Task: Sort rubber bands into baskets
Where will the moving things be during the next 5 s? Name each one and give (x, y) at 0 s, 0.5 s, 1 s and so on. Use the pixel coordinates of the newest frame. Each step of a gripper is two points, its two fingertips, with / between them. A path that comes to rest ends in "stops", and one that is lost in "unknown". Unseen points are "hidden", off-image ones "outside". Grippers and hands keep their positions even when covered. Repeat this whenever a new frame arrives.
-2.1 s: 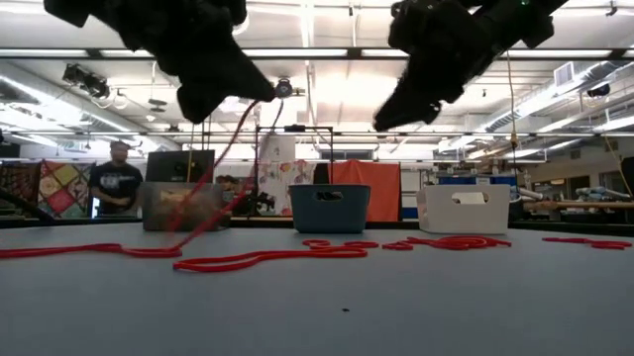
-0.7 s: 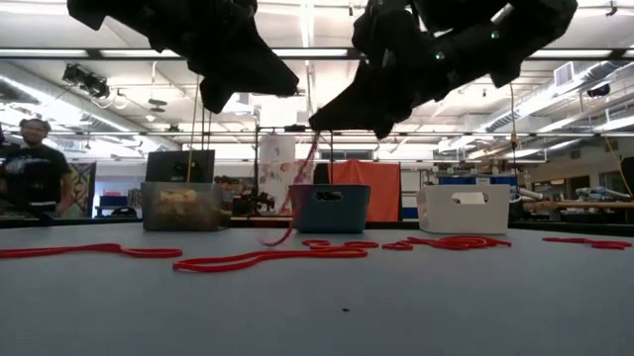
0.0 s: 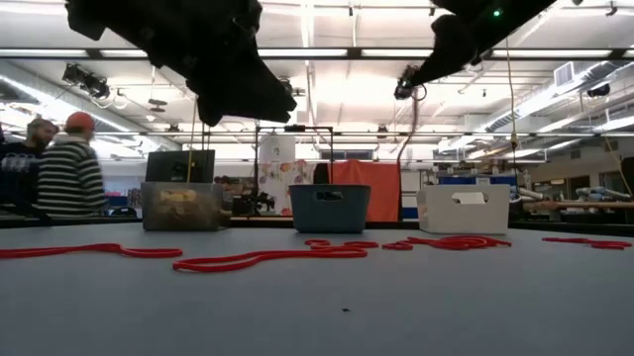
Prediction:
red rubber band: (406, 148) (434, 154) hidden hidden hidden hidden hidden hidden hidden hidden hidden
red rubber band: (87, 251) (87, 251) (87, 251) (87, 251) (87, 251) (87, 251) (87, 251) (91, 251) (119, 247) (218, 219) (282, 193)
robot's left gripper: (289, 118)/(294, 107) (299, 158)/(306, 150) (277, 188)/(282, 182) (251, 204)/(254, 199) (154, 201)/(148, 198) (71, 228)/(49, 228) (49, 250)/(24, 254) (88, 249)/(77, 253) (132, 253)/(131, 254) (251, 138)/(251, 138) (305, 98)/(305, 98)
robot's right gripper: (410, 85)/(410, 85) (443, 95)/(443, 95) (445, 135)/(449, 134) (433, 140)/(448, 141) (402, 106)/(413, 116) (404, 78)/(411, 94) (397, 100)/(402, 113) (395, 108)/(399, 118) (389, 103)/(394, 113) (351, 105)/(348, 123) (324, 89)/(318, 109)

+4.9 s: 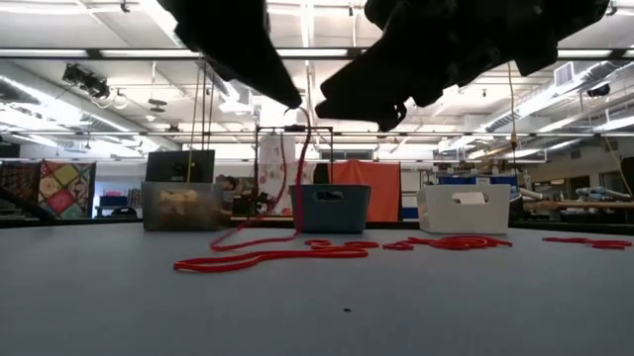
red rubber band: (275, 194) (308, 189) (343, 186) (403, 160) (437, 153) (450, 161) (447, 169) hidden hidden hidden hidden
red rubber band: (341, 245) (341, 245) (341, 245) (341, 245) (341, 245) (341, 245) (341, 245) (341, 245) (340, 240) (339, 230) (328, 217)
robot's left gripper: (295, 105)/(295, 105) (331, 77)/(331, 77) (330, 69)/(331, 64) (319, 118)/(320, 112) (318, 177)/(319, 173) (317, 217)/(325, 217) (318, 221)/(326, 221) (325, 233)/(332, 232) (310, 251)/(310, 255) (313, 249)/(313, 249) (339, 199)/(339, 199)
robot's right gripper: (326, 92)/(320, 113) (324, 93)/(320, 108) (339, 131)/(339, 131) (401, 98)/(401, 98) (436, 102)/(436, 102) (448, 137)/(451, 135) (446, 146)/(458, 138) (447, 143)/(464, 133) (450, 147)/(465, 138) (438, 147)/(451, 144) (425, 143)/(423, 155)

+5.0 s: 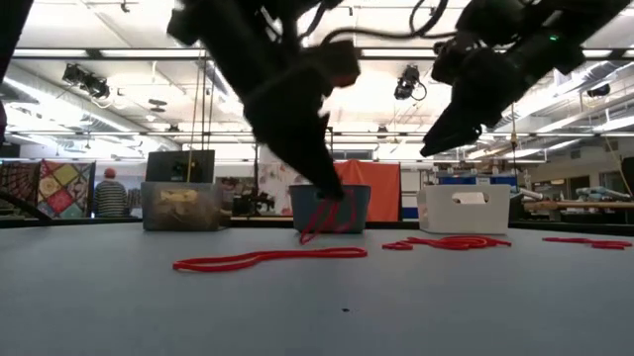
red rubber band: (328, 217) (377, 159) (427, 102) (428, 112) (427, 125) (436, 143) (451, 168) hidden hidden hidden hidden
red rubber band: (266, 259) (266, 259) (266, 259) (266, 259) (266, 259) (266, 259) (266, 259) (266, 259) (266, 259) (269, 258) (287, 250)
robot's left gripper: (339, 199)/(339, 199) (409, 100)/(409, 100) (432, 74)/(432, 74) (435, 76)/(436, 75) (381, 136)/(392, 124) (363, 162)/(372, 153) (338, 199)/(347, 194) (334, 204)/(342, 200) (325, 206)/(331, 202) (309, 260)/(315, 265) (317, 259)/(317, 259)
robot's right gripper: (425, 143)/(423, 155) (452, 130)/(432, 144) (461, 85)/(431, 101) (438, 81)/(436, 82) (410, 101)/(410, 101) (431, 99)/(431, 99) (448, 142)/(449, 142) (450, 161)/(459, 159) (431, 157)/(445, 164) (427, 145)/(435, 163) (424, 136)/(430, 153)

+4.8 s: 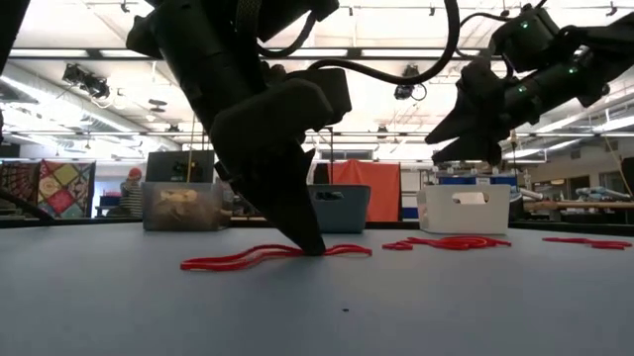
red rubber band: (273, 256) (307, 239) (345, 213) (395, 192) (406, 173) (417, 155) (437, 151) (456, 173) (461, 188) hidden hidden
robot's left gripper: (312, 262)/(313, 263) (356, 189)/(356, 189) (385, 145)/(385, 145) (401, 125)/(401, 125) (403, 120)/(404, 120) (395, 124)/(402, 123) (400, 123)/(408, 121) (401, 122)/(408, 121) (408, 165)/(415, 166) (414, 189)/(421, 191) (414, 243)/(420, 244)
robot's right gripper: (426, 141)/(432, 159) (440, 106)/(432, 130) (454, 94)/(433, 123) (423, 117)/(408, 140) (403, 130)/(403, 130) (404, 111)/(404, 111) (428, 98)/(428, 98) (455, 152)/(457, 152) (440, 157)/(454, 157) (436, 131)/(444, 143) (445, 132)/(449, 143)

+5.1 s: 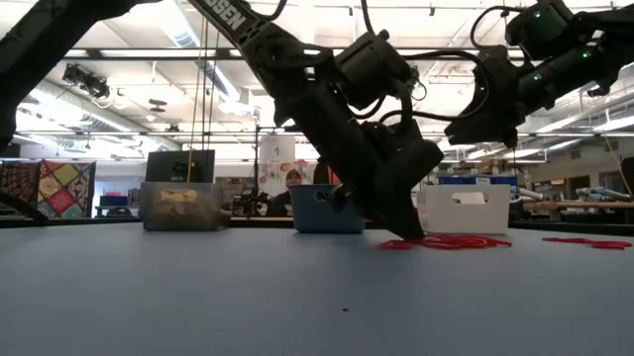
red rubber band: (413, 243) (413, 243) (413, 243) (413, 243) (414, 243) (429, 218) (443, 192) (450, 181) (452, 183) (444, 186) (441, 181)
red rubber band: (458, 243) (458, 243) (458, 243) (458, 243) (458, 243) (488, 247) (519, 250) (531, 251) stops
robot's left gripper: (414, 245)/(420, 246) (429, 236)/(430, 236) (439, 185)/(440, 185) (413, 222)/(423, 224) (398, 253)/(411, 257) (411, 239)/(411, 239) (453, 153)/(453, 153) (447, 149)/(447, 149) (446, 146)/(447, 146) (444, 145)/(451, 145) (440, 148)/(451, 148)
robot's right gripper: (445, 133)/(449, 142) (446, 134)/(449, 143) (462, 154)/(461, 163) (458, 147)/(458, 159) (459, 148)/(458, 159) (459, 148)/(458, 159) (468, 137)/(459, 150) (468, 145)/(449, 162) (451, 155)/(447, 159) (432, 169)/(432, 169) (437, 150)/(437, 150)

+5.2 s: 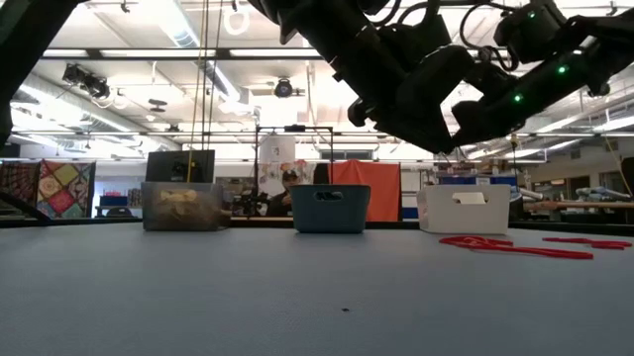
red rubber band: (475, 241) (475, 241) (475, 241) (475, 241) (475, 241) (475, 241) (477, 241) (474, 240) (468, 206) (461, 205) (461, 205)
red rubber band: (531, 251) (531, 251) (531, 251) (531, 251) (531, 251) (531, 251) (531, 251) (531, 251) (526, 249) (518, 248) (515, 247)
robot's left gripper: (439, 148)/(450, 149) (451, 157)/(464, 157) (444, 162)/(457, 162) (438, 190)/(451, 189) (448, 197)/(459, 196) (454, 217)/(465, 218) (453, 241)/(463, 244) (450, 241)/(450, 241) (460, 153)/(460, 153) (448, 147)/(448, 147) (445, 150)/(445, 150)
robot's right gripper: (448, 145)/(449, 145) (468, 159)/(471, 158) (473, 169)/(485, 159) (470, 167)/(486, 158) (465, 159)/(471, 156) (454, 146)/(459, 145) (454, 145)/(458, 144) (453, 148)/(456, 149) (450, 149)/(445, 153) (467, 167)/(453, 175) (461, 182)/(455, 185)

